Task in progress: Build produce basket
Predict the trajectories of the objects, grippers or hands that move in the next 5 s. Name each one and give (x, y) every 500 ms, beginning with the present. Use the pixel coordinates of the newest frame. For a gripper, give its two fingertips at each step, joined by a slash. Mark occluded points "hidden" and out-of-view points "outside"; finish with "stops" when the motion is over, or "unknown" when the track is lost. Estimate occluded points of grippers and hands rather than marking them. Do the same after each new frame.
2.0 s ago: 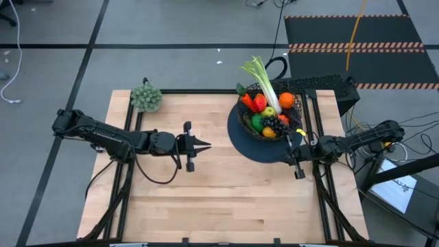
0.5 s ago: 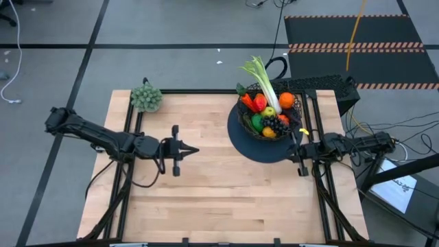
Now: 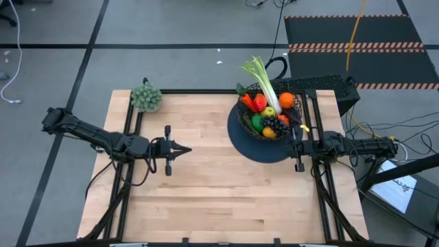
robot's left gripper: (193, 151)/(193, 151) (186, 151)/(186, 151) (181, 159)/(181, 159) (182, 158)/(182, 158) (181, 158)/(181, 159) (178, 157)/(178, 157) (173, 156)/(173, 157) (170, 155)/(170, 155) stops

